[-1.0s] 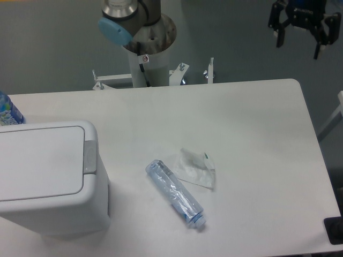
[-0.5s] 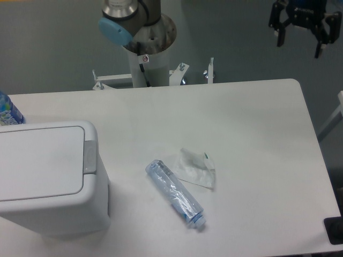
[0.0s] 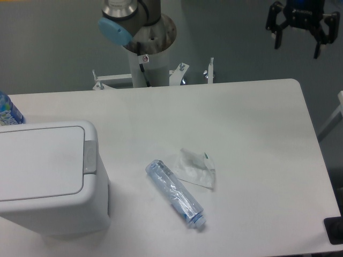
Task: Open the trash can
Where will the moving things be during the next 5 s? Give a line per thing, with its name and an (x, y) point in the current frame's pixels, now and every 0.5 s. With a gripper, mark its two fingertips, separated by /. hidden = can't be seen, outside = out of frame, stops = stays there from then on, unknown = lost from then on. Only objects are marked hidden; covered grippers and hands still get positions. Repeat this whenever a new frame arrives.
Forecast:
gripper: (316, 55)/(278, 47) (312, 65)/(271, 61) (293, 79)/(251, 80) (241, 112)/(200, 114) (203, 138)/(163, 141) (193, 142)/(153, 143) (180, 148)/(140, 149) (157, 152)/(116, 151) (146, 157)/(105, 156) (138, 161)/(97, 159) (133, 163)/(92, 161)

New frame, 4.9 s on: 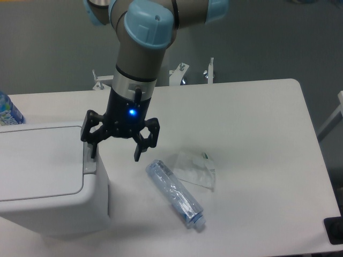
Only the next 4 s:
gripper: (134, 163)/(93, 161) (132, 163)/(91, 161) (132, 164)/(91, 162) (132, 164)/(92, 162) (132, 164)/(90, 161) (192, 155)/(149, 158) (268, 128)/(225, 137) (293, 113)/(250, 114) (297, 100)/(257, 95)

